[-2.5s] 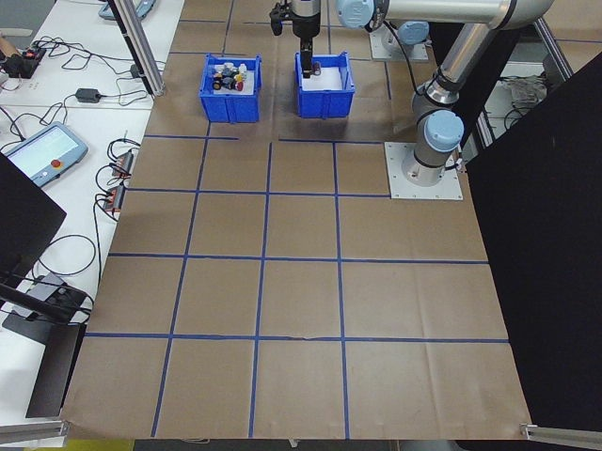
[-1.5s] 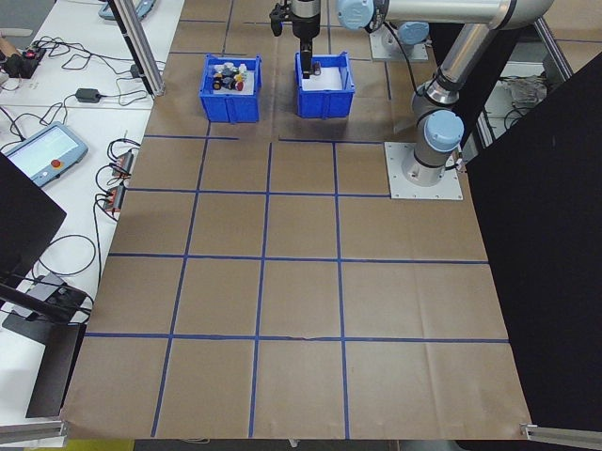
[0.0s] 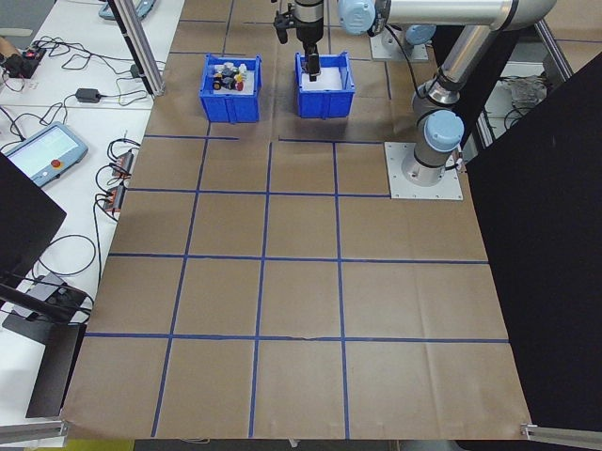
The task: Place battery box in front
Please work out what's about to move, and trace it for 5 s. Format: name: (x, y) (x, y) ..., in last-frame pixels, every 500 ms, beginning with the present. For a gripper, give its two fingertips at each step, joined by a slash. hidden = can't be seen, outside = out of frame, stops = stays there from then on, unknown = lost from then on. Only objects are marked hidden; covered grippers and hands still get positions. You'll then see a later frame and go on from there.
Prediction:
blue bin with colorful buttons: (230, 88) (230, 88) (230, 88) (230, 88) (230, 88) (230, 88) (230, 88) (224, 70) (219, 52) (233, 36) (248, 20)
blue bin with dark batteries: (325, 86) (325, 86) (325, 86) (325, 86) (325, 86) (325, 86) (325, 86) (325, 86) (323, 86) (308, 86) (293, 86)
left gripper: outside (262, 16)/(269, 22) (254, 44)/(274, 48) (248, 64)/(273, 66) (244, 74)/(268, 76) (248, 77)/(264, 78) (252, 78)/(260, 79) (247, 58)/(254, 59) (243, 40)/(249, 41) outside outside
right gripper: (313, 81)/(310, 74) (341, 82)/(331, 75) (363, 82)/(341, 78) (372, 82)/(345, 80) (371, 81)/(344, 80) (367, 81)/(342, 79) (362, 81)/(340, 79) (358, 82)/(344, 80) (353, 83)/(346, 82) (339, 82)/(332, 81) (324, 81)/(318, 80)

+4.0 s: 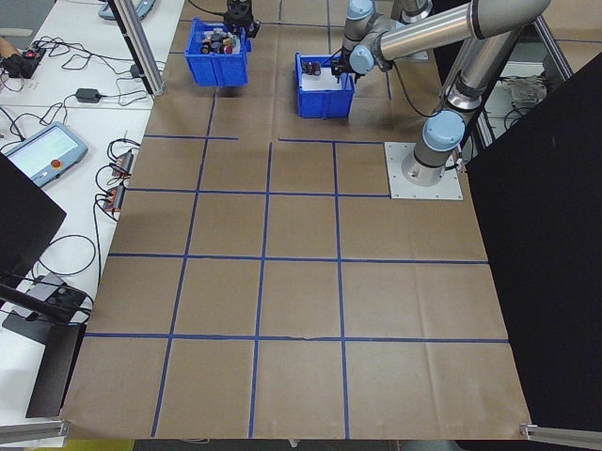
blue bin with colorful buttons: (217, 54) (232, 37) (246, 21) (262, 8) (281, 3) (288, 3) (294, 4) (300, 8) (305, 25) (310, 41) (312, 53)
blue bin with dark batteries: (325, 86) (309, 86) (294, 86) (273, 86) (234, 86) (230, 83) stops
left gripper: (243, 40)/(249, 41) outside outside outside outside outside outside outside outside (332, 27)/(338, 27) (334, 40)/(339, 40)
right gripper: (355, 83)/(347, 82) (340, 82)/(333, 81) (326, 81)/(319, 80) (305, 81)/(298, 79) (267, 83)/(260, 81) (261, 79)/(255, 78) (259, 75)/(252, 74) (258, 72)/(250, 71) (265, 72)/(248, 71) (273, 71)/(245, 70) (268, 80)/(252, 74)

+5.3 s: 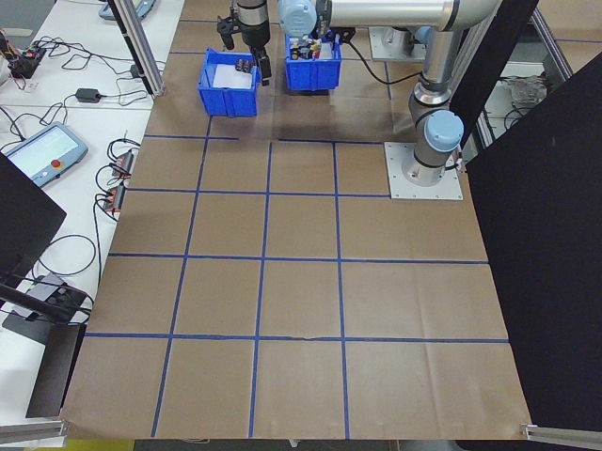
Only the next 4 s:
blue bin with colorful buttons: (312, 60) (313, 68) (314, 75) stops
left gripper: (335, 48)/(340, 48) (334, 54)/(341, 54) (333, 61)/(342, 61) (324, 53)/(333, 52) (309, 34)/(316, 29) outside outside outside outside
right gripper: (265, 86)/(257, 77) (275, 87)/(269, 79) (284, 88)/(282, 80) (288, 89)/(288, 81) stops

